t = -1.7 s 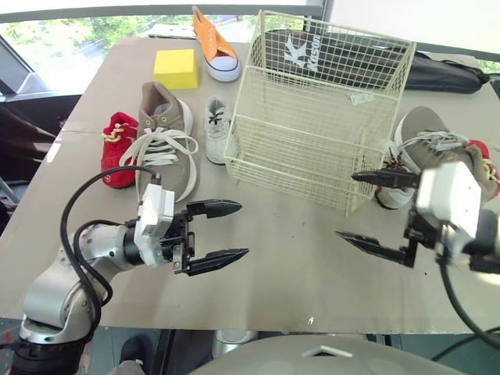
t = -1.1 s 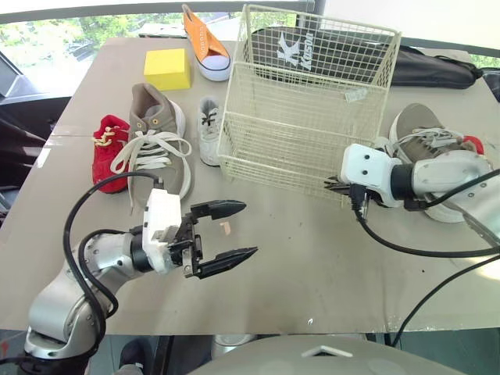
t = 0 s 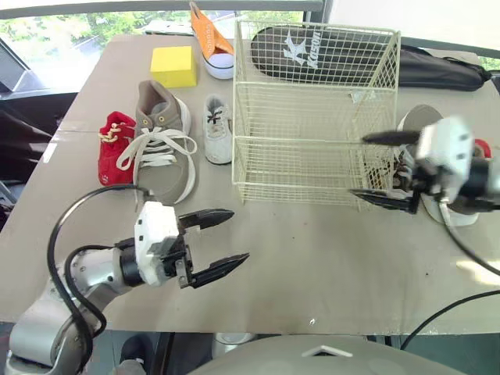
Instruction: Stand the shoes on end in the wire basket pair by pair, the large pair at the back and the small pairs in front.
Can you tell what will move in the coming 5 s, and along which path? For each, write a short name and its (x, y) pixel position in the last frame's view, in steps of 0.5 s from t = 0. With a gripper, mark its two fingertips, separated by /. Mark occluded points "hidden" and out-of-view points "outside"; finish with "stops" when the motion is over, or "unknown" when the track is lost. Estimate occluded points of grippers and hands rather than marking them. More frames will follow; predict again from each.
large taupe sneaker: (438, 162) (438, 162) (438, 162) (434, 160) (461, 90) (424, 80) (330, 141) (285, 176) (293, 89) (304, 57) (318, 39)
left gripper: (234, 213)/(250, 255) (266, 192)/(278, 234) (297, 171)/(307, 213) (300, 166)/(311, 207) (286, 111)/(305, 138) (272, 90)/(290, 113) (264, 118)/(271, 147) (259, 144)/(263, 169) (255, 83)/(270, 92) (263, 52)/(280, 66) (258, 75)/(276, 93)
right gripper: (361, 139)/(348, 191) (420, 161)/(393, 191) (479, 183)/(438, 192) (479, 182)/(454, 187) outside outside (370, 120)/(381, 141) (357, 120)/(365, 139) (434, 73)/(414, 116) (366, 45)/(348, 58) (356, 23)/(344, 25)

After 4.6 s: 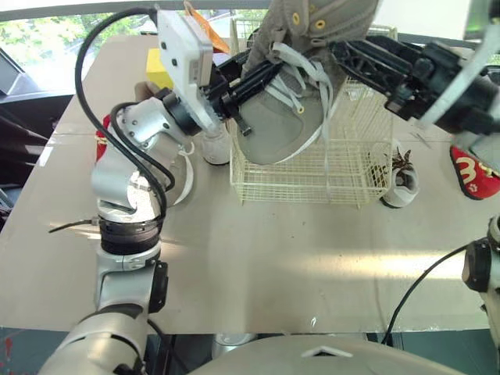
cream wire basket: (314, 112) (314, 112) (314, 112) (314, 112) (314, 112) (314, 112) (314, 112) (316, 112) (319, 112) (320, 112) (325, 112)
large taupe sneaker: (306, 55) (321, 35) (335, 22) (348, 35) (361, 48) (354, 59) (350, 62) (351, 63) (353, 63) (357, 61) (362, 62)
large taupe sneaker: (165, 144) (165, 144) (165, 144) (165, 144) (165, 144) (165, 144) (165, 144) (166, 146) (164, 142) (168, 94) (240, 10)
small red shoe: (117, 154) (117, 154) (117, 154) (117, 154) (117, 154) (117, 154) (117, 154) (120, 152) (122, 150) (121, 148) (129, 146)
left gripper: (266, 48)/(283, 64) (256, 81)/(274, 100) (247, 110)/(265, 133) (236, 122)/(255, 152) (226, 134)/(245, 170) (212, 131)/(234, 163) (149, 139)/(159, 146) (145, 148)/(150, 147) (151, 149)/(156, 146) (148, 100)/(155, 100) (209, 0)/(225, 0)
right gripper: (344, 41)/(328, 45) (359, 18)/(348, 20) (373, 3)/(365, 4) (384, 16)/(376, 23) (395, 30)/(387, 42) (404, 62)/(389, 100) (368, 129)/(357, 190) (353, 148)/(341, 215) (349, 152)/(335, 219) (364, 148)/(347, 209) (401, 128)/(369, 180)

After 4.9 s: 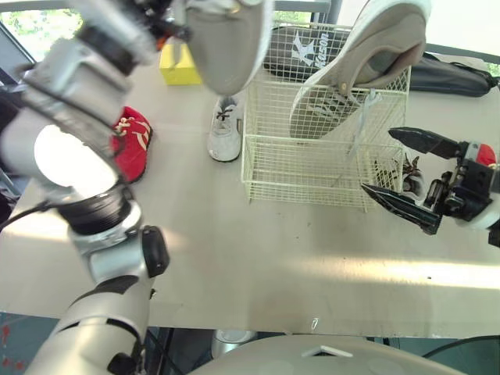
large taupe sneaker: (227, 12) (293, 4) (295, 27) (299, 35) (302, 42) (308, 43) (316, 38) (319, 36) (303, 42) (292, 46) (296, 47)
left gripper: (195, 0)/(211, 0) (262, 0)/(280, 0) (262, 14)/(280, 27) (252, 44)/(276, 65) (242, 75)/(272, 102) (251, 68)/(274, 94) (271, 37)/(281, 56) (275, 34)/(285, 47) (262, 55)/(273, 64) (254, 70)/(273, 79) (265, 130)/(282, 154)
right gripper: (388, 131)/(361, 184) (452, 116)/(399, 163) (484, 104)/(438, 153) (464, 78)/(425, 131) (445, 52)/(412, 108) (436, 49)/(403, 108) (434, 62)/(398, 122) (463, 82)/(418, 135) (464, 95)/(421, 145) (465, 102)/(422, 148) (469, 131)/(429, 164)

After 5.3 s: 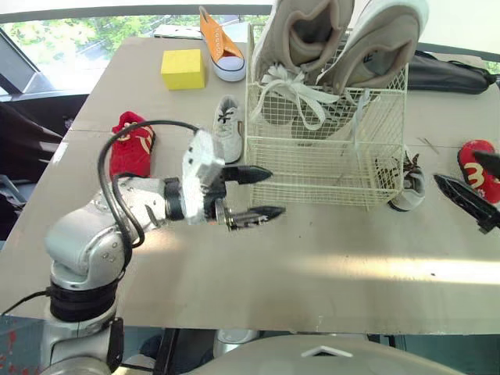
small red shoe: (478, 168) (478, 168) (479, 167) (454, 168) (388, 173) (334, 173) (325, 158) (335, 136) (366, 111) (409, 74) (388, 95)
left gripper: (273, 173)/(286, 209) (295, 183)/(304, 226) (301, 175)/(312, 220) (302, 169)/(315, 210) (309, 163)/(320, 196) (311, 156)/(322, 182) (297, 148)/(306, 166) (302, 134)/(314, 151) (287, 148)/(300, 172) (264, 171)/(279, 207) (250, 168)/(267, 203)
right gripper: (472, 154)/(434, 176) (498, 173)/(464, 195) (497, 165)/(471, 183) (469, 160)/(455, 179) (407, 159)/(411, 179) (363, 153)/(375, 180) (391, 128)/(374, 187) (353, 141)/(330, 165) (365, 119)/(354, 127) (411, 85)/(402, 93) (409, 92)/(396, 113)

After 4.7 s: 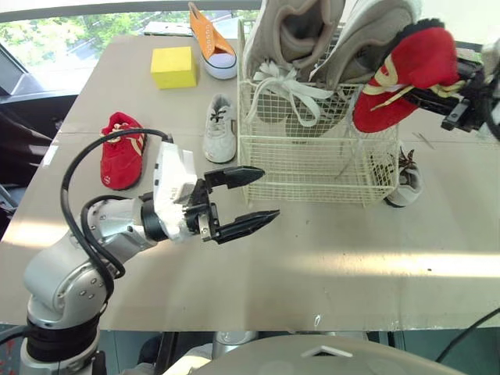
large taupe sneaker: (359, 60) (362, 60) (364, 60) (364, 60) (364, 60) (370, 60) stops
large taupe sneaker: (291, 45) (294, 45) (297, 45) (297, 45) (297, 45) (303, 45) (305, 45) (305, 45) (305, 44) (307, 43) (308, 42)
small red shoe: (408, 76) (378, 104) (352, 129) (352, 129) (352, 129) (357, 130) stops
small red shoe: (123, 151) (123, 151) (122, 151) (120, 151) (121, 150) (151, 174) (179, 199) (189, 193) (192, 120) (239, 108) (285, 97)
left gripper: (265, 173)/(280, 212) (243, 166)/(260, 198) (215, 160)/(233, 183) (148, 149)/(158, 155) (117, 153)/(122, 150) (146, 181)/(150, 179) (173, 201)/(178, 198) (181, 196)/(186, 194) (185, 134)/(191, 134) (223, 120)/(231, 130) (260, 107)/(271, 125)
right gripper: (412, 86)/(403, 94) (408, 96)/(392, 123) (399, 108)/(378, 154) (359, 137)/(344, 204) (346, 152)/(330, 227) (345, 153)/(330, 225) (342, 153)/(328, 223) (349, 157)/(332, 224) (367, 155)/(346, 214) (388, 157)/(360, 210) (409, 158)/(373, 206)

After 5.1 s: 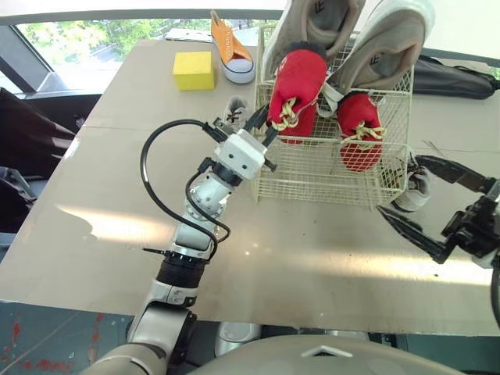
large taupe sneaker: (372, 60) (366, 60) (362, 60) stops
large taupe sneaker: (309, 41) (302, 41) (296, 41) (294, 40) stops
small red shoe: (298, 94) (298, 107) (297, 117) stops
small white shoe with brown laces: (407, 177) (404, 176) (402, 175) (404, 172) (407, 169) (382, 183) (351, 202) (323, 209) (313, 187) (342, 132) (346, 134)
left gripper: (270, 103)/(281, 123) (253, 131)/(272, 156) (243, 156)/(267, 185) (264, 164)/(282, 199) (284, 172)/(298, 214) (294, 174)/(303, 212) (301, 174)/(306, 206) (298, 174)/(303, 199) (290, 165)/(300, 181) (308, 127)/(321, 141) (311, 134)/(323, 155)
right gripper: (415, 159)/(377, 205) (427, 150)/(393, 195) (435, 148)/(404, 187) (425, 168)/(399, 190) (416, 187)/(393, 193) (399, 187)/(389, 205) (381, 183)/(385, 218) (369, 167)/(378, 219) (363, 142)/(359, 196) (351, 142)/(327, 161) (346, 144)/(334, 150)

